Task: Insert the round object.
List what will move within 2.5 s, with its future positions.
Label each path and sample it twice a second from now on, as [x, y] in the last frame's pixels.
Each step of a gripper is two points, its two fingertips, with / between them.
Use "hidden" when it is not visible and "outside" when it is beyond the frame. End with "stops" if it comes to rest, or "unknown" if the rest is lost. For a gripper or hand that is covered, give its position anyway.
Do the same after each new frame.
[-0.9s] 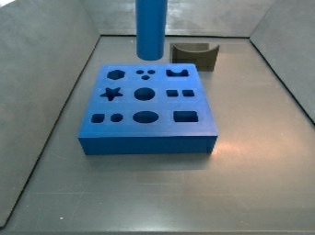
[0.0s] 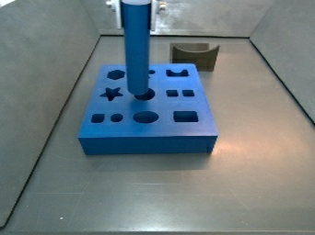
blue cylindrical peg: [137, 48] [142, 50] [145, 53] [145, 55] [145, 58] [145, 73]
robot gripper: [121, 28]/[152, 30] [127, 33]/[158, 35] [130, 38]/[160, 39] [131, 39]/[160, 41] [131, 43]/[160, 44] [131, 59]/[159, 61]

